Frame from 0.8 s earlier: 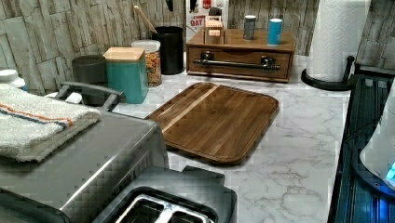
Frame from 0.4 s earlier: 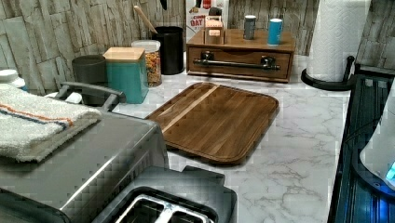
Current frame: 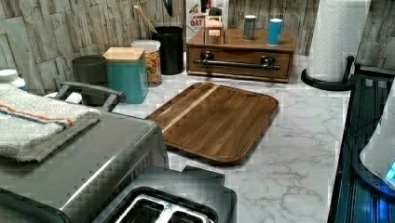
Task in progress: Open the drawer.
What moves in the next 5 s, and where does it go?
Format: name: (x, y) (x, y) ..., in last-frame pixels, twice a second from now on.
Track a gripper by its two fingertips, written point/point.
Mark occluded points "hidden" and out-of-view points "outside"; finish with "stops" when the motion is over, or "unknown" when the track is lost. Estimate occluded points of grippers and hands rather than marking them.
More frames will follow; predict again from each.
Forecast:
black robot gripper: (170, 15)/(205, 9) (179, 30)/(202, 24) (197, 38)/(212, 30) (209, 32)/(216, 26) (214, 27)/(220, 20) (220, 51)/(226, 38) (223, 70)/(231, 52) (225, 72)/(234, 53) (226, 76)/(235, 57) (234, 87)/(240, 66) (228, 88)/(237, 67)

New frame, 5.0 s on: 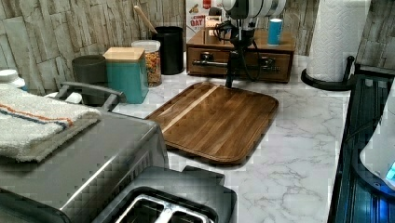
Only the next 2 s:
wooden drawer with metal handle: (239, 56) (239, 59) (237, 65) (235, 73) (234, 74)
black robot gripper: (228, 88)/(237, 67) (227, 94)/(236, 72) (226, 102)/(235, 80) (222, 113)/(233, 89) (217, 113)/(229, 89)

